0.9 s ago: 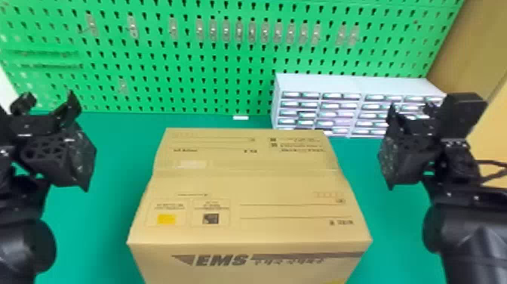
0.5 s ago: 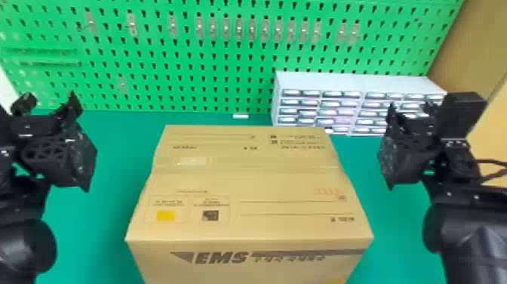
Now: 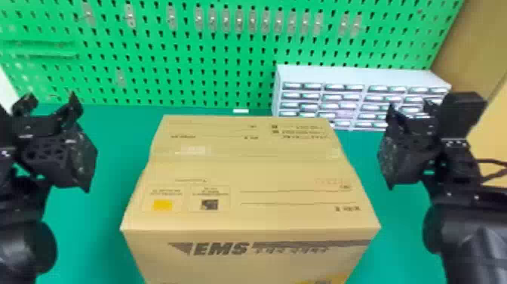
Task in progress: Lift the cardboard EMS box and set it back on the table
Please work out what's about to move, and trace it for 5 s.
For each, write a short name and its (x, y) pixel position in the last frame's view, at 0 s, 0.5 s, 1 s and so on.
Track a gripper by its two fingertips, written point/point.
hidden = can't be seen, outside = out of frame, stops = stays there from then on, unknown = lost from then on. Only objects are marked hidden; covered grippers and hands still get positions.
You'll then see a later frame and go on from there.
cardboard EMS box: (250, 203) (251, 197) (251, 194) (251, 192) (251, 192) (251, 192) (251, 192) (239, 191) (236, 190) (236, 190) (234, 182)
left gripper: (30, 96)/(73, 94) (30, 96)/(73, 94) (29, 96)/(72, 94) (32, 98)/(74, 96) (45, 104)/(87, 105) (52, 103)/(93, 105) (59, 102)/(100, 105) (79, 100)/(119, 103) (86, 99)/(125, 102) (87, 99)/(127, 102) (80, 88)/(121, 91)
right gripper: (391, 105)/(428, 101) (391, 105)/(428, 102) (393, 103)/(429, 100) (394, 105)/(430, 102) (392, 115)/(427, 113) (383, 117)/(417, 114) (373, 119)/(408, 115) (351, 116)/(383, 112) (344, 116)/(377, 112) (343, 115)/(377, 111) (344, 106)/(378, 101)

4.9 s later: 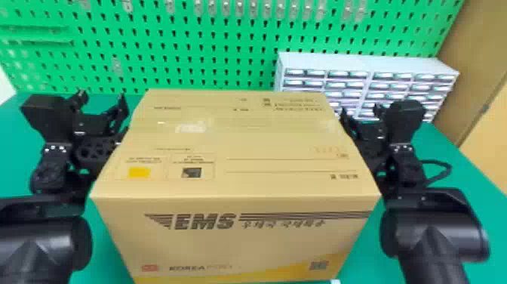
cardboard EMS box: (234, 185) (232, 172) (230, 164) (230, 164) (230, 164) (230, 164) (229, 171) (229, 186) (231, 193) stops
left gripper: (82, 91)/(123, 94) (71, 74)/(113, 77) (63, 64)/(107, 66) (64, 64)/(107, 66) (64, 64)/(108, 67) (64, 64)/(108, 67) (67, 72)/(110, 74) (75, 90)/(116, 92) (80, 106)/(118, 107) (69, 112)/(108, 112) (38, 112)/(80, 112)
right gripper: (343, 109)/(377, 105) (346, 93)/(381, 88) (348, 83)/(383, 78) (348, 83)/(383, 78) (348, 83)/(383, 78) (348, 83)/(383, 78) (344, 90)/(379, 85) (338, 106)/(372, 102) (337, 118)/(370, 114) (350, 121)/(383, 117) (387, 121)/(423, 117)

